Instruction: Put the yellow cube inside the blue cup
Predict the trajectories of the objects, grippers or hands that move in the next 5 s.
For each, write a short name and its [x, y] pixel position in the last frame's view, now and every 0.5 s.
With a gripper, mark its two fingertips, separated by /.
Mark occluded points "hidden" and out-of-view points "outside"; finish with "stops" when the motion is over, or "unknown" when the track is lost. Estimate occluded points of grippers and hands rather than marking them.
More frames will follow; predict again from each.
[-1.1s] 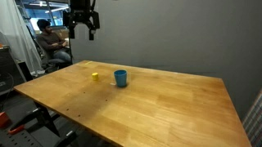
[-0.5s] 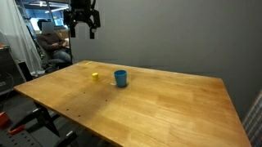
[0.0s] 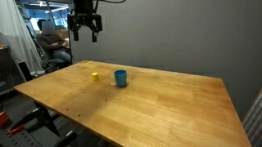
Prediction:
small yellow block: [95, 76] [95, 76] [95, 76] [95, 76] [95, 76] [98, 73] [104, 65] [119, 60] [120, 67] stops
gripper: [95, 43]/[78, 42] [103, 56]/[89, 55] [105, 68]/[94, 66] [104, 73]/[93, 71] [102, 77]/[93, 75] [98, 80]/[93, 79] [106, 69]/[103, 68] [122, 64]/[119, 63] [122, 72]/[119, 70] [121, 72]/[119, 70] [118, 73]/[117, 71]

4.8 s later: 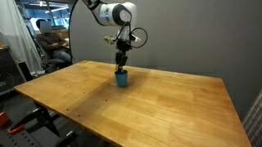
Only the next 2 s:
gripper: [119, 72]/[118, 71] [118, 75]/[116, 71] [119, 72]/[116, 68] [118, 50]/[111, 49] [111, 37]/[102, 39]

